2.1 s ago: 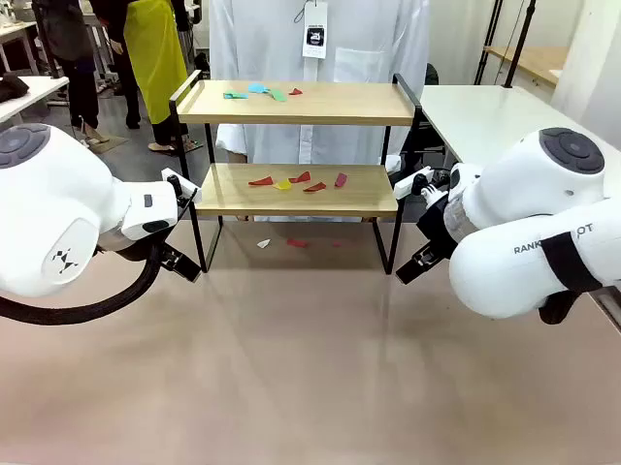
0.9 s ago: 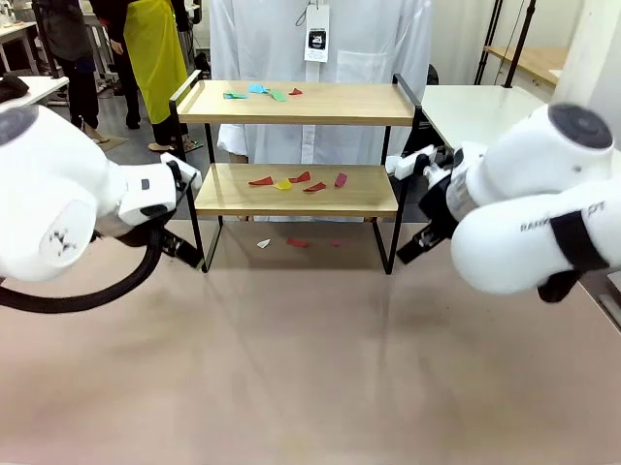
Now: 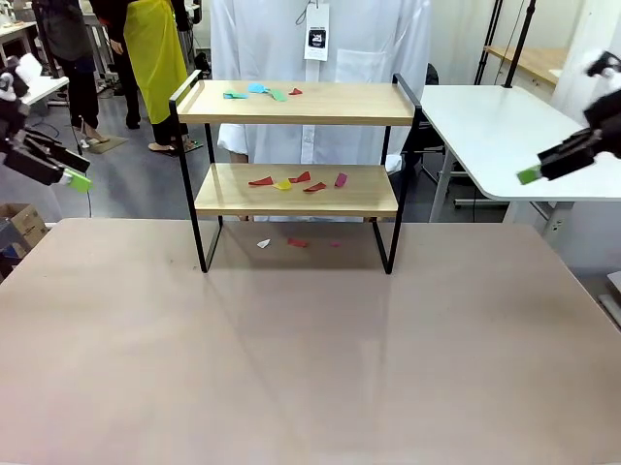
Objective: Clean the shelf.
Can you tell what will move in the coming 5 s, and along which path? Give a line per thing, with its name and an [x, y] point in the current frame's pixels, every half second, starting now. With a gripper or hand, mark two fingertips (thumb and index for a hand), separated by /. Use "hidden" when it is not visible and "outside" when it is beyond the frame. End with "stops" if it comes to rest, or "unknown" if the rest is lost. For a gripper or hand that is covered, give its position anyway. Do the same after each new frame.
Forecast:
teal microfiber duster: hidden hidden hidden hidden hidden hidden hidden hidden [165, 139] [151, 128] [158, 131]
hand on the left: [250, 205]/[246, 221] [250, 205]/[246, 221] [250, 205]/[246, 221] [250, 205]/[246, 221] [249, 205]/[245, 221] [248, 205]/[244, 221] [246, 205]/[243, 221] [224, 191]/[221, 208] [147, 141]/[159, 159] [133, 137]/[147, 157] [146, 139]/[156, 159]
hand on the right: [368, 205]/[369, 222] [366, 205]/[366, 222] [365, 205]/[364, 222] [365, 205]/[364, 222] [365, 205]/[365, 222] [364, 205]/[364, 222] [363, 205]/[363, 222] [362, 205]/[361, 222] [364, 205]/[364, 222] [369, 205]/[370, 221] [381, 201]/[382, 219]
robot's left gripper: [87, 189]/[88, 169] [91, 197]/[94, 177] [92, 196]/[95, 176] [80, 201]/[87, 183] [60, 185]/[69, 163] [51, 178]/[60, 155] stops
robot's right gripper: [542, 162]/[524, 178] [549, 175]/[548, 189] [549, 173]/[548, 188] [549, 183]/[548, 197] [558, 173]/[559, 187] [571, 159]/[573, 172] stops

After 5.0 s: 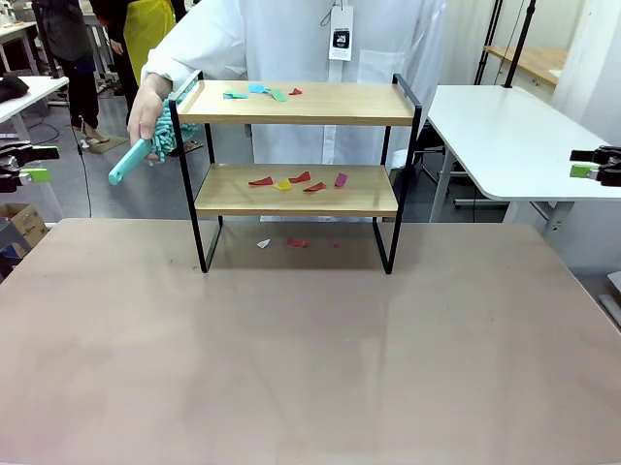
teal microfiber duster: [158, 131] [156, 132] [153, 128] [149, 126] [147, 124] [147, 121] [146, 120] [146, 119] [144, 120] stops
hand on the left: [146, 139]/[156, 159] [143, 139]/[154, 160] [136, 138]/[149, 158] [131, 137]/[145, 158] [129, 134]/[144, 156] [129, 130]/[143, 152] [128, 130]/[143, 151] [128, 129]/[143, 150] [126, 130]/[141, 151] stops
hand on the right: [381, 201]/[382, 219] [381, 201]/[382, 219] [369, 205]/[369, 221] stops
robot's left gripper: [50, 176]/[58, 154] [49, 176]/[58, 153] [30, 109]/[32, 92] [33, 80]/[23, 67] [90, 89]/[53, 86] [111, 120]/[72, 117] [117, 127]/[76, 120] [129, 153]/[86, 145] [135, 160]/[91, 154] [121, 159]/[110, 157] [116, 162]/[106, 160]

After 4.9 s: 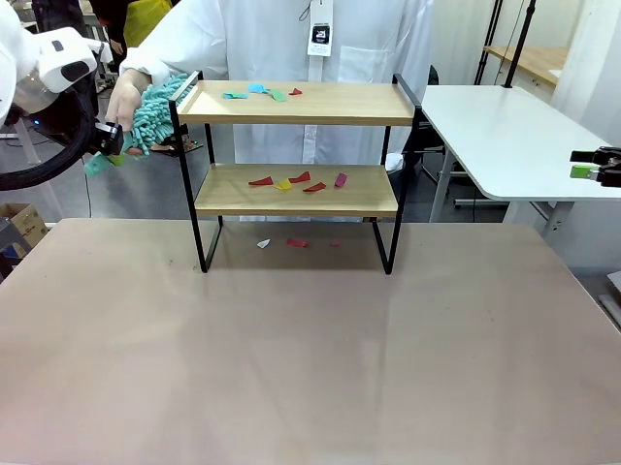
teal microfiber duster: [142, 121] [139, 121] [139, 123] [141, 125] [134, 131] [114, 142] [100, 178] [98, 219] [102, 253] stops
hand on the left: [124, 131]/[141, 153] [121, 118]/[132, 153] [159, 140]/[164, 173] [226, 186]/[224, 207] [255, 205]/[251, 221] [251, 205]/[247, 221] [251, 205]/[247, 221] [253, 205]/[249, 221] [254, 205]/[250, 221] stops
hand on the right: [365, 205]/[365, 222] [365, 205]/[365, 222] [365, 205]/[364, 222] [364, 205]/[363, 222] [364, 205]/[364, 222] [366, 205]/[367, 222] [366, 205]/[368, 222] [367, 205]/[368, 222] [367, 205]/[369, 221] [348, 181]/[352, 196] [318, 149]/[322, 162]
robot's left gripper: [119, 161]/[105, 158] [113, 162]/[106, 161] [114, 164]/[108, 163] [115, 164]/[109, 163] [115, 164]/[109, 163] [66, 161]/[60, 159] outside outside outside stops

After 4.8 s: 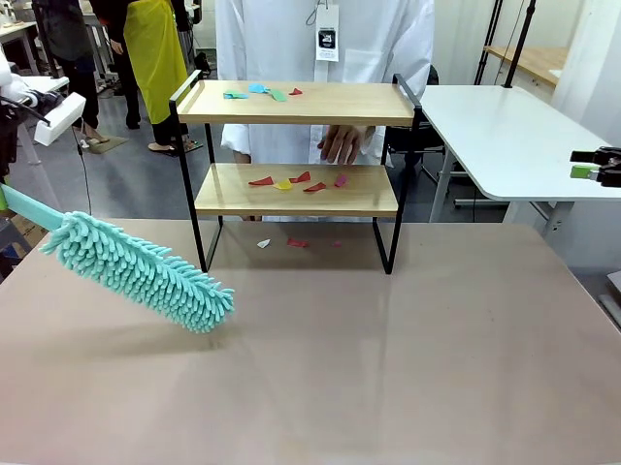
teal microfiber duster: [105, 253] [105, 253] [105, 253] [128, 247] [186, 232] [245, 202] [271, 189] [311, 190] [337, 171] [359, 170] [369, 191]
hand on the right: [319, 147]/[323, 160] [317, 152]/[321, 165] [315, 158]/[318, 170] [317, 153]/[321, 165] [326, 135]/[331, 145] [356, 150]/[361, 167] outside [365, 205]/[367, 221] [363, 205]/[362, 222] [363, 205]/[362, 222] outside
robot's left gripper: outside/[0, 201] outside/[0, 201] outside/[0, 201] outside/[2, 201] [70, 201]/[74, 195] [151, 206]/[149, 203] [197, 200]/[193, 198] [242, 208]/[236, 207] [300, 200]/[292, 200] [334, 205]/[326, 205] [350, 229]/[343, 229]

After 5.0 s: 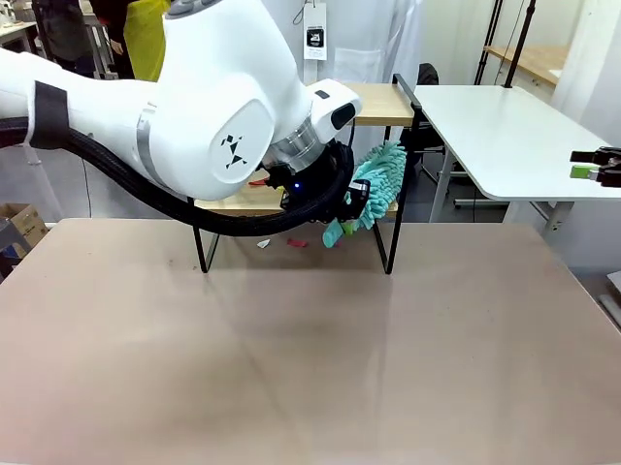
teal microfiber duster: [369, 191] [353, 191] [338, 192] [322, 193] [241, 194] [221, 184] [212, 177] [242, 180] [273, 183] [218, 217] [164, 252]
red paper scrap: [261, 181] hidden hidden hidden hidden hidden [108, 280] [108, 280] [108, 280] hidden hidden
robot's left gripper: [350, 229]/[343, 229] [348, 233]/[341, 233] [332, 239]/[325, 239] [303, 244]/[296, 244] [228, 244]/[220, 244] [181, 229]/[173, 228] [189, 229]/[180, 228] [215, 207]/[207, 205] [211, 224]/[206, 221] [135, 254]/[134, 250] outside

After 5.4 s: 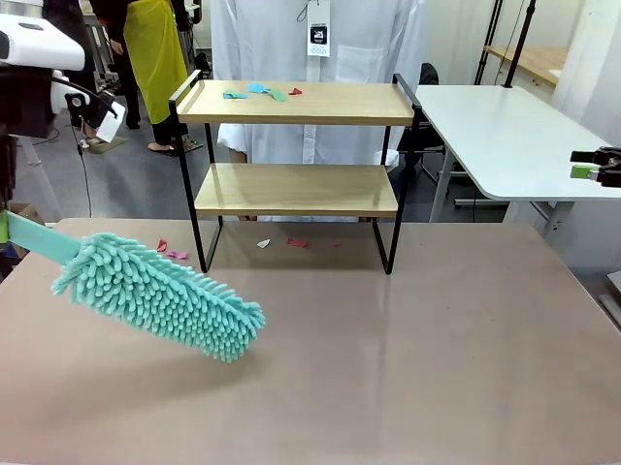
teal microfiber duster: [120, 279] [120, 275] [120, 275] [120, 275] [120, 275] [129, 276] [149, 276] [217, 271] [284, 266] [332, 261] [353, 257]
hand on the left: [251, 205]/[247, 220] [253, 205]/[250, 220] [263, 202]/[259, 219] [275, 203]/[267, 221] [278, 215]/[269, 232] [278, 215]/[269, 233] [278, 215]/[269, 233] outside outside outside outside
hand on the right: [363, 205]/[362, 222] [363, 205]/[362, 222] [363, 205]/[362, 222] [365, 205]/[365, 221] [370, 202]/[372, 219] [377, 198]/[379, 216] [381, 196]/[384, 215] [375, 199]/[377, 217] [369, 203]/[370, 219] [365, 205]/[366, 221] outside
robot's left gripper: outside outside outside outside outside outside [32, 249]/[34, 245] [167, 283]/[164, 280] [248, 295]/[242, 293] [305, 291]/[298, 290] [329, 292]/[322, 291]

